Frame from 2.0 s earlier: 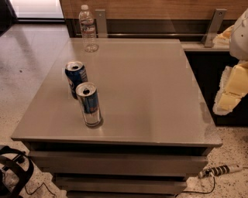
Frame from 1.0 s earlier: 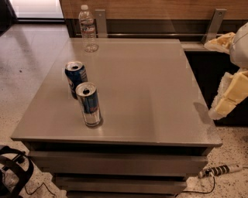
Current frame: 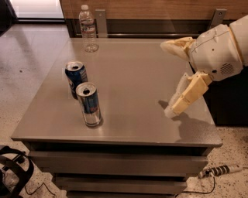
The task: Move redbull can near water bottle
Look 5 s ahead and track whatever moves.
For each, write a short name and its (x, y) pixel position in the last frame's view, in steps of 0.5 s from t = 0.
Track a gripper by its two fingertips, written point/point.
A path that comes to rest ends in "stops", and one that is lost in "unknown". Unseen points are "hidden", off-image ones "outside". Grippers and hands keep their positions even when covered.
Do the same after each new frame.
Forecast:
robot gripper: (162, 46)/(168, 114) (157, 50)/(162, 113) (148, 63)/(149, 114) (142, 67)/(143, 114) (135, 70)/(136, 115) (129, 72)/(131, 120) (118, 75)/(121, 126) (105, 81)/(107, 131) (96, 86)/(98, 131) (89, 91)/(91, 127) (87, 97)/(88, 121)

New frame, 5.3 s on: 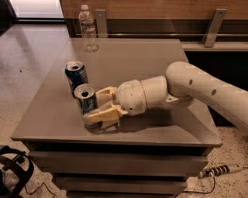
blue and silver Red Bull can: (88, 106) (96, 99) (104, 92) (113, 82) (124, 67) (134, 51) (134, 39) (125, 35) (116, 36) (109, 39) (103, 42)
robot gripper: (86, 101)/(86, 117) (94, 94)/(94, 109) (102, 87)/(101, 102) (111, 78)/(110, 91) (121, 63)/(120, 74) (132, 48)/(130, 58) (131, 37)/(129, 45) (123, 33)/(121, 41) (114, 34)/(113, 42) (106, 37)/(104, 45) (100, 39)/(99, 46)

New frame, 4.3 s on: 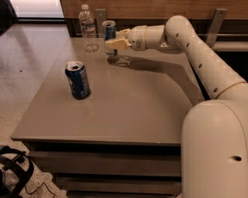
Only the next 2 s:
blue and silver Red Bull can: (110, 38) (105, 41) (102, 42) (101, 42) (100, 42)
robot gripper: (108, 37)/(106, 44) (102, 38)/(101, 46) (99, 39)/(98, 47) (98, 40)/(97, 47) (97, 40)/(95, 47)

